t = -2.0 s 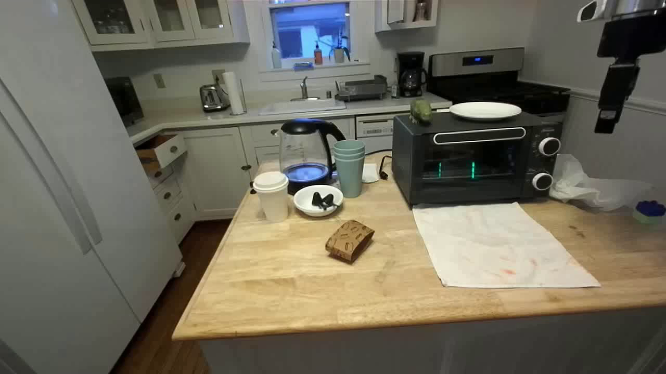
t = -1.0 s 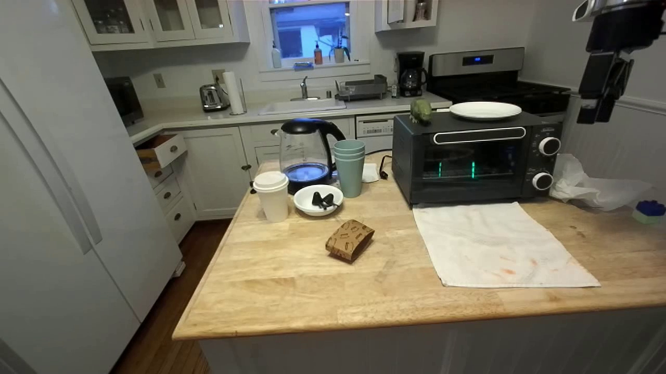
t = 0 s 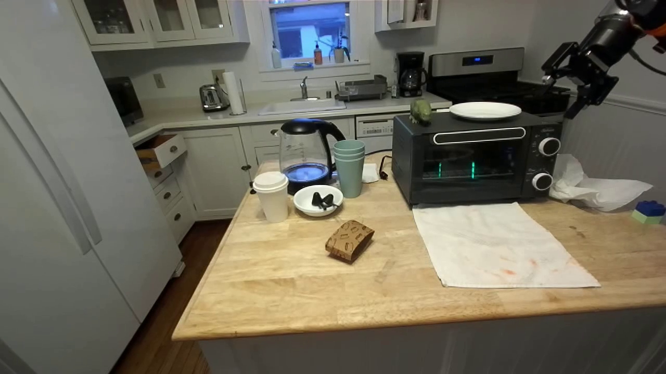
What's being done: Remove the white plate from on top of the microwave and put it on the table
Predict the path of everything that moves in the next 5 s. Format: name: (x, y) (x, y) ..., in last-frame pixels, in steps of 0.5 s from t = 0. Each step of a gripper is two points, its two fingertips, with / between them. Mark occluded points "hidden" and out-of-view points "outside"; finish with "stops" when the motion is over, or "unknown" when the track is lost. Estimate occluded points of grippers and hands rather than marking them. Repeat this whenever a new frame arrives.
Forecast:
white plate: (485, 110) (485, 110) (485, 110) (485, 110) (485, 110) (485, 110) (481, 109) (478, 107) (482, 103) (505, 86) (537, 81)
gripper: (569, 118)/(541, 99) (548, 117)/(523, 96) (544, 115)/(519, 94) (530, 116)/(506, 93) (524, 118)/(502, 96) (516, 120)/(495, 100) (505, 117)/(496, 108) (503, 108)/(500, 105) (506, 99)/(504, 97) (527, 88)/(525, 85) (567, 76)/(566, 73)

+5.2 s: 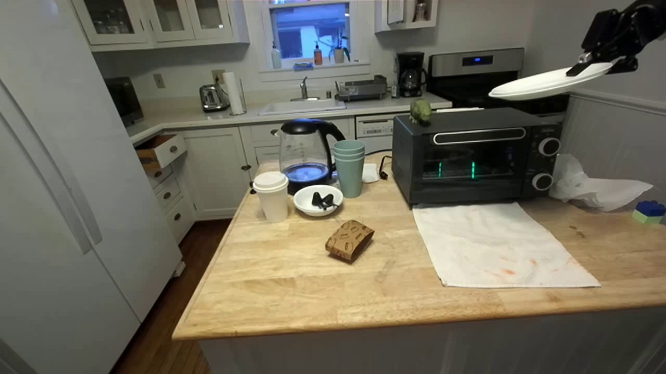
white plate: (551, 82) (521, 102) (492, 122) (480, 131) (472, 149) (454, 181) (436, 202) (419, 213) (408, 222) (397, 230) (375, 240)
brown cardboard cup sleeve: (350, 241) (350, 241) (350, 241) (350, 241) (350, 241) (350, 241) (350, 241) (350, 241) (345, 241) (340, 240) (319, 244)
gripper: (574, 81)/(573, 78) (574, 92)/(572, 88) (528, 122)/(526, 119) (517, 130)/(514, 127) (515, 132)/(512, 129) (487, 178)/(484, 176) (471, 196)/(469, 194) (451, 210)/(448, 208) (438, 220)/(436, 218) (427, 225)/(424, 223) (406, 235)/(404, 233)

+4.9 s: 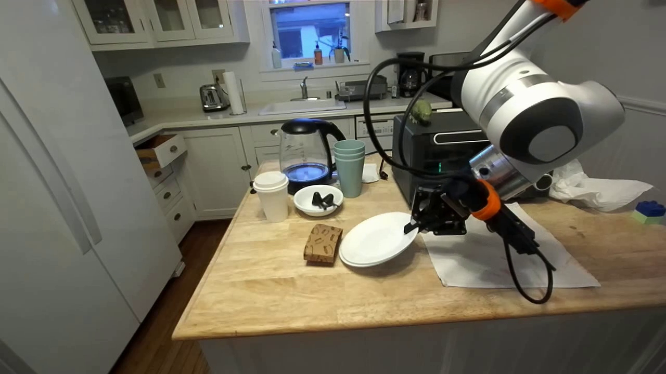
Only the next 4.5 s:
white plate: (379, 239) (352, 245) (356, 235) (363, 223) (367, 216) (363, 221) (367, 225) stops
brown cardboard cup sleeve: (323, 244) (299, 246) (296, 246) stops
gripper: (410, 234)/(407, 232) (382, 242)/(379, 239) (380, 234)/(378, 232) (394, 217)/(392, 214) (397, 217)/(395, 214) (399, 221)/(388, 207) (408, 223)/(387, 199) (429, 217)/(402, 193) (479, 208)/(443, 191) (503, 201)/(467, 191)

